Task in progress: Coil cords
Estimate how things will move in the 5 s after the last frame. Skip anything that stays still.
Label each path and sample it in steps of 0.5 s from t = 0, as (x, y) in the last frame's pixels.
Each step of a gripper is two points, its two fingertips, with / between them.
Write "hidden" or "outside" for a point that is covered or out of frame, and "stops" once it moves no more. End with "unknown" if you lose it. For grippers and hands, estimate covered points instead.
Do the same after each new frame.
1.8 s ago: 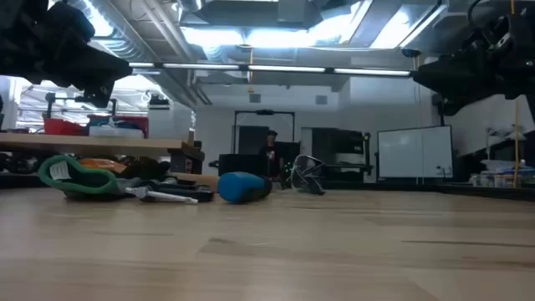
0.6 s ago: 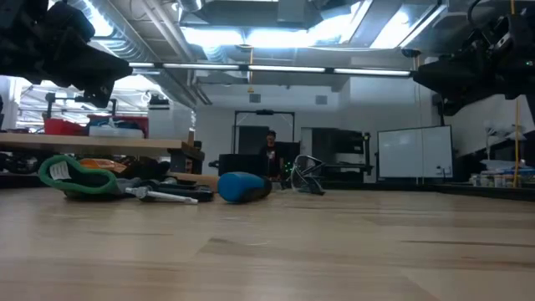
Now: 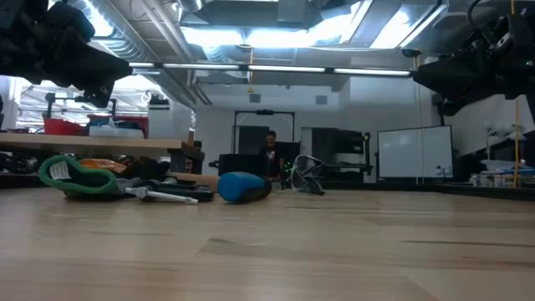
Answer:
robot's left gripper: (131, 77)/(128, 73) (131, 77)/(128, 74) (146, 44)/(145, 41) (141, 6)/(140, 3) (180, 17)/(181, 8) (231, 63)/(238, 58) (276, 106)/(284, 101) (290, 135)/(298, 131) (293, 155)/(301, 153) (300, 166)/(309, 164) (300, 168)/(304, 167)
robot's right gripper: (420, 77)/(416, 84) (420, 77)/(416, 84) (413, 75)/(411, 81) (412, 68)/(411, 74) (412, 69)/(411, 76) (412, 71)/(411, 77) (411, 89)/(410, 95) stops

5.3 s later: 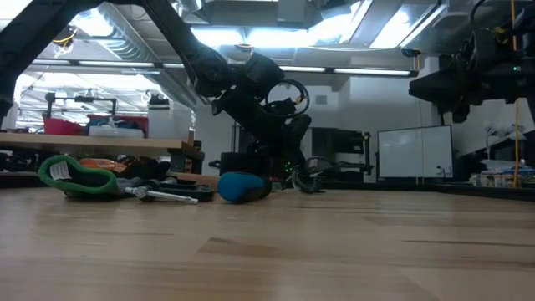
green wire spool: (311, 183) (327, 184) (341, 184) (353, 183) stops
clear safety glasses: (316, 174) (333, 173) (327, 178) (318, 182) stops
black tape roll: (245, 167) (256, 164) (260, 162) (260, 162) (253, 166) stops
robot's left gripper: (304, 168)/(304, 168) (318, 169)/(318, 169) (314, 178)/(314, 178) (324, 147)/(324, 147) (343, 119)/(349, 120) (333, 153)/(333, 161) (340, 168)/(338, 180) (341, 170)/(339, 182) (346, 166)/(344, 178) (345, 170)/(344, 174) (345, 168)/(345, 168)

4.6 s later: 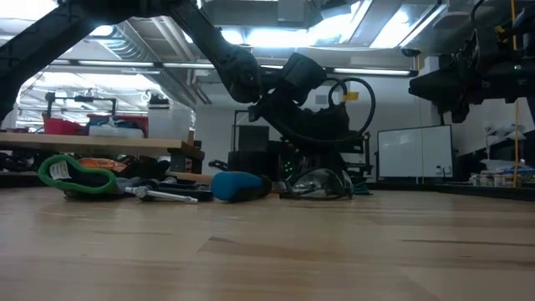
green wire spool: (355, 183) (355, 183) (355, 183) (355, 183) (355, 183) (348, 182) (340, 181) (331, 180) (323, 179) stops
robot's left gripper: (345, 171)/(344, 173) (346, 162)/(346, 162) (345, 157)/(345, 157) (333, 156)/(333, 156) (331, 160)/(331, 160) (328, 164)/(328, 164) (326, 164)/(326, 164) (314, 165)/(314, 165) (326, 171)/(324, 180) (333, 173)/(331, 182) (328, 174)/(328, 174)
robot's right gripper: (411, 89)/(410, 95) (410, 92)/(411, 98) (405, 130)/(408, 137) (395, 145)/(401, 150) (379, 165)/(386, 169) (373, 176)/(379, 180) (362, 176)/(368, 181) (350, 173)/(356, 178) (345, 168)/(351, 173) stops

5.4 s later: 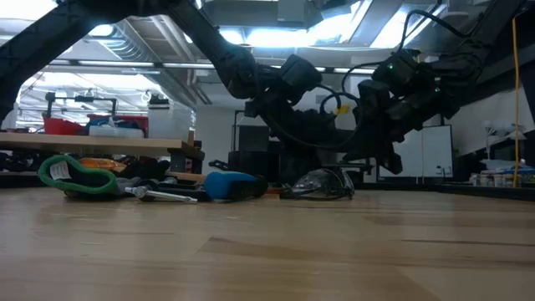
green wire spool: (321, 178) (317, 159) (303, 142) (308, 83) (313, 24) (311, 33) (308, 42) (307, 47) (307, 52) (312, 53) (316, 47)
robot's left gripper: (318, 169)/(318, 169) (311, 144)/(311, 144) (292, 128)/(292, 128) (298, 66)/(298, 65) (299, 34)/(299, 34) (300, 38)/(300, 38) (293, 50)/(293, 50) (288, 57)/(288, 57) (296, 57)/(296, 57) stops
robot's right gripper: (344, 151)/(347, 159) (347, 141)/(349, 149) (353, 123)/(353, 130) (352, 123)/(352, 130) (337, 97)/(336, 104) (331, 67)/(329, 74) (340, 52)/(335, 61) (326, 56)/(324, 65) (326, 55)/(324, 64) (326, 59)/(326, 59) (327, 57)/(327, 57)

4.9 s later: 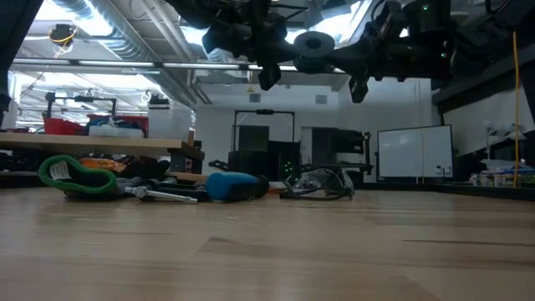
green wire spool: (314, 52) (323, 29) (333, 7) hidden (336, 2) (343, 18) (353, 33) (349, 26) (335, 13) (334, 6) (332, 3)
robot's left gripper: (298, 57)/(298, 57) (292, 48)/(291, 40) (265, 59)/(262, 52) (270, 97)/(267, 93) (283, 129)/(280, 126) (303, 111)/(302, 110) (291, 98)/(291, 98) (260, 81)/(260, 81) (259, 63)/(259, 62) (261, 67)/(261, 67) (265, 44)/(265, 44)
robot's right gripper: (327, 57)/(327, 58) (329, 53)/(329, 53) (348, 11)/(348, 11) (384, 1)/(384, 1) (368, 4)/(368, 4) (349, 24)/(349, 24) (359, 38)/(359, 38) (352, 40)/(352, 40) (348, 21)/(348, 21) (346, 21)/(346, 21) (342, 15)/(342, 15)

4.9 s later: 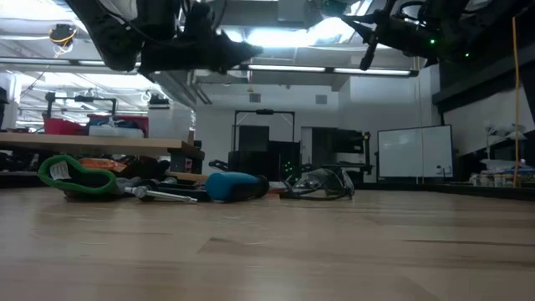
green wire spool: (332, 3) hidden hidden (319, 17) (307, 19) (303, 15) (302, 13) (302, 11) (300, 11) (299, 12) (298, 28)
robot's left gripper: (264, 51)/(264, 51) (266, 41)/(266, 41) (270, 29)/(269, 24) (273, 24)/(274, 23) (275, 18)/(275, 18) (276, 16)/(276, 16) (284, 13)/(283, 12) (286, 17)/(286, 17) (285, 16)/(286, 17) (285, 16)/(286, 16) (284, 31)/(284, 31)
robot's right gripper: (343, 18)/(343, 18) (339, 3)/(339, 3) outside (330, 24)/(330, 24) (319, 21)/(319, 21) (315, 20)/(315, 20) (315, 13)/(315, 13) (314, 14)/(314, 14) (311, 15)/(311, 15) (310, 16)/(310, 16) (310, 37)/(310, 37)

